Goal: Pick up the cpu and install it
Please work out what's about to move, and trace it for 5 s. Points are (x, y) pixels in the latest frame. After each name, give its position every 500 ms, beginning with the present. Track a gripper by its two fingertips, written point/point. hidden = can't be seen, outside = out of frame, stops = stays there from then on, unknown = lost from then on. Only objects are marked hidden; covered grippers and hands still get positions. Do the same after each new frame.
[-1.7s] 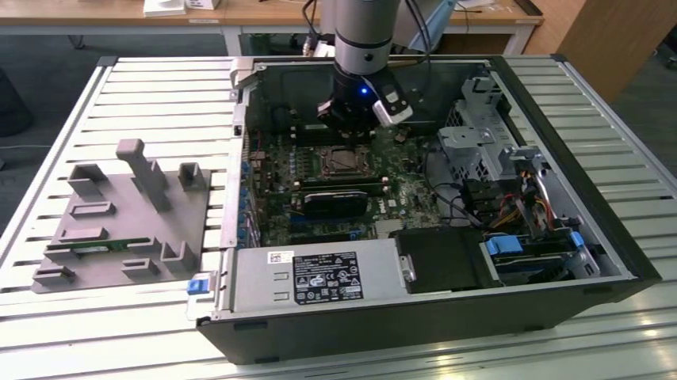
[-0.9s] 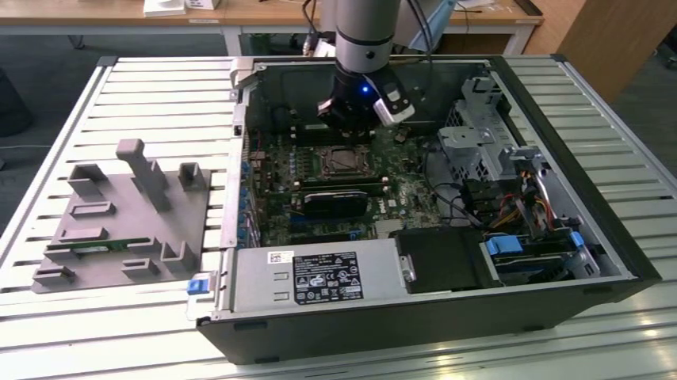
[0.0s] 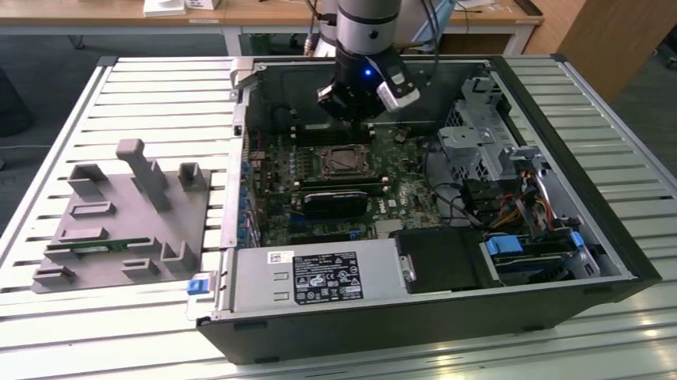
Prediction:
gripper: (353, 146)/(353, 146) (355, 155)/(355, 155) (356, 161)/(355, 161) (356, 166)/(356, 166) (357, 171)/(356, 171) (355, 175)/(355, 175) (348, 178)/(347, 178) (343, 180)/(343, 180) (342, 183)/(342, 183) stops

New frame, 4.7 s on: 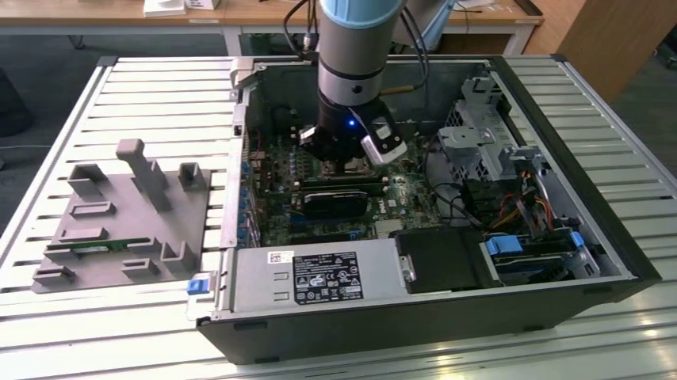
gripper: (340, 184)/(340, 184) (336, 186)/(336, 186) (334, 187)/(334, 187) (334, 188)/(334, 188) (333, 190)/(333, 190) (330, 190)/(330, 190) stops

